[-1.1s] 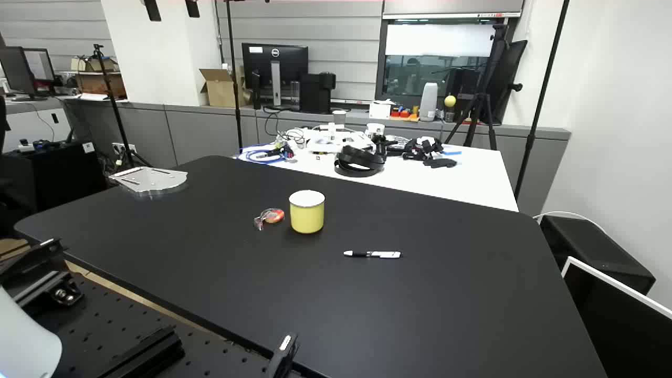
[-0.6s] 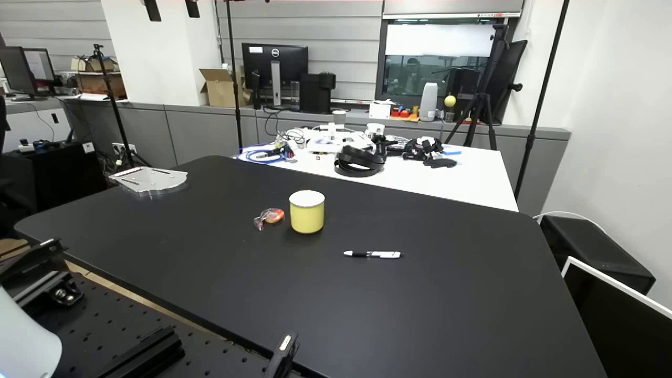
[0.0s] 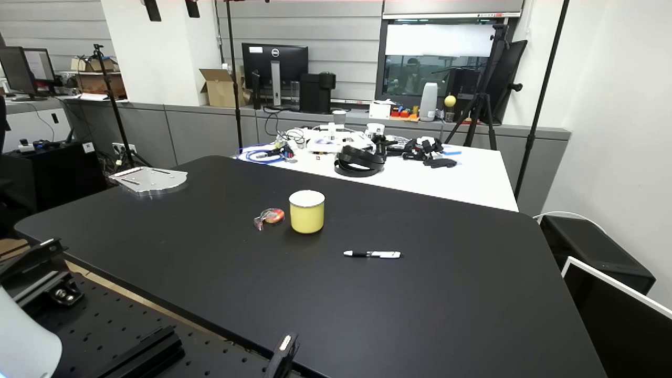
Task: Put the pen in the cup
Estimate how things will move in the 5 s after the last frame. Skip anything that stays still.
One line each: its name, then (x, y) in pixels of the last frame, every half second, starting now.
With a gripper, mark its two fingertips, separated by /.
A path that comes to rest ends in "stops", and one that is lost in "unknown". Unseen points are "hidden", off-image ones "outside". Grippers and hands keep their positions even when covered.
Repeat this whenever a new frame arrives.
gripper: (194, 16)/(159, 19) (226, 19)/(197, 24) (285, 34)/(265, 38) (346, 54)/(331, 54) (386, 100)/(380, 95) (388, 177)/(393, 165) (373, 225)/(378, 208) (375, 248)/(371, 229) (367, 255)/(360, 236) (362, 260)/(358, 242) (365, 255)/(364, 247)

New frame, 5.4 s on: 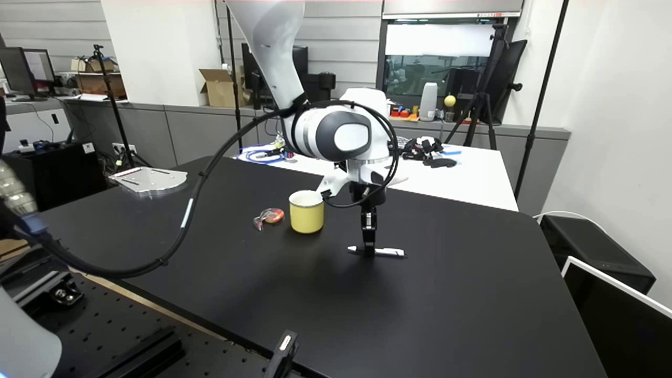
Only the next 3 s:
black and white pen: (377, 251) (375, 215) (331, 159) (303, 150) (294, 163) (297, 185) (306, 199)
gripper: (370, 251)/(370, 249) (370, 216)/(371, 214) (323, 154)/(324, 153) (296, 145)/(298, 144) (289, 158)/(291, 157) (292, 182)/(295, 181) (292, 177)/(304, 170)

